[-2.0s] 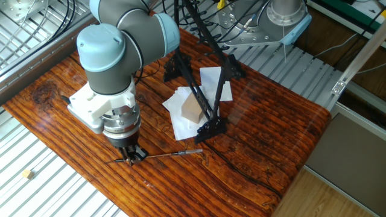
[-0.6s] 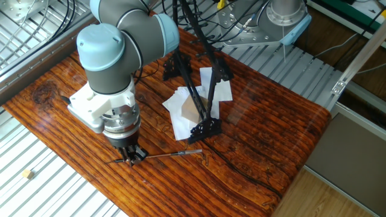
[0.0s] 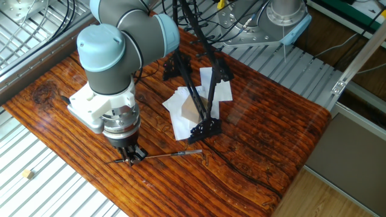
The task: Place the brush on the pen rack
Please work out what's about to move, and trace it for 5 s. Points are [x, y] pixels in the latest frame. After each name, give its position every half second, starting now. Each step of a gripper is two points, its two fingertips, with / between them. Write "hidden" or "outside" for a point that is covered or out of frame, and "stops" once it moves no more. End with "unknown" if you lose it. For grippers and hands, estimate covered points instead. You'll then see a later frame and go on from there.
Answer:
gripper: [134, 164]/[127, 158] [133, 163]/[127, 157] [132, 162]/[125, 157] [132, 163]/[125, 158] [133, 161]/[126, 156] [137, 159]/[130, 153] [144, 158]/[137, 153] [152, 155]/[146, 150] [162, 153]/[156, 148] [166, 153]/[159, 148] [166, 153]/[160, 148]

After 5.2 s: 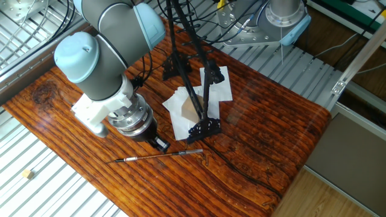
gripper: [166, 152]/[160, 148] [164, 152]/[158, 147] [164, 154]/[159, 148] [162, 156]/[158, 150] [161, 156]/[157, 150] [160, 157]/[156, 151] [157, 156]/[155, 152] [156, 155]/[154, 151] [157, 160]/[154, 154] [158, 162]/[155, 156] [157, 159]/[157, 158]

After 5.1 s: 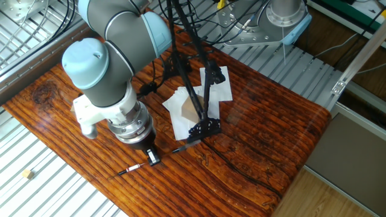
calligraphy brush: [157, 159] [158, 158] [158, 157] [157, 156] [157, 156] [154, 157] [153, 157] [152, 157] [150, 157] [148, 157] [145, 158]
gripper: [158, 157]/[158, 157] [160, 156]/[159, 156] [159, 155]/[159, 155] [159, 154]/[159, 154] [158, 154]/[158, 154] [155, 156]/[155, 155] [155, 157]/[155, 156] [154, 156]/[153, 155] [151, 155]/[151, 155] stops

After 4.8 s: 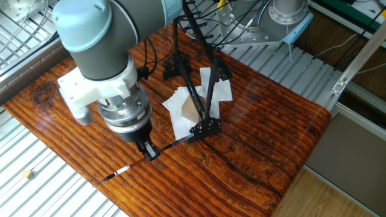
calligraphy brush: [147, 158] [142, 159] [142, 154] [142, 149] [142, 145] [142, 147] [143, 152] stops
gripper: [149, 156]/[149, 156] [147, 156]/[146, 156] [146, 151]/[146, 151] [143, 148]/[142, 148] [143, 143]/[143, 142] [144, 144]/[143, 144] [143, 153]/[143, 153] stops

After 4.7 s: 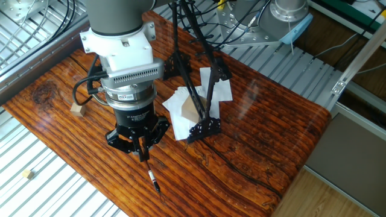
calligraphy brush: [143, 154] [141, 152] [138, 151] [136, 152] [135, 151] [135, 151] [132, 152] [129, 154] [124, 156] [126, 154] [135, 153]
gripper: [145, 155]/[145, 155] [144, 154]/[143, 154] [141, 151]/[140, 152] [138, 154]/[137, 154] [137, 152]/[136, 152] [138, 152]/[137, 152] [134, 153]/[134, 153] [131, 154]/[130, 154] [128, 155]/[128, 155] [128, 152]/[128, 152] [135, 148]/[135, 148]

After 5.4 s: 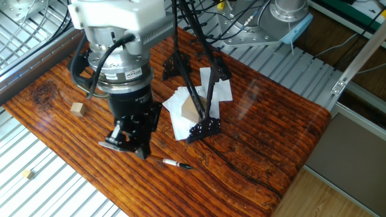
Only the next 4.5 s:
calligraphy brush: [145, 155] [152, 151] [156, 140] [160, 129] [163, 120] [152, 115] [147, 114] [145, 114] [146, 113] [147, 101]
gripper: [144, 150]/[144, 150] [152, 148]/[152, 148] [160, 135]/[159, 135] [166, 122]/[165, 123] [167, 118]/[166, 118] [159, 116]/[159, 116] [150, 114]/[150, 114] [148, 113]/[147, 113] [149, 113]/[149, 113] [151, 101]/[151, 102]

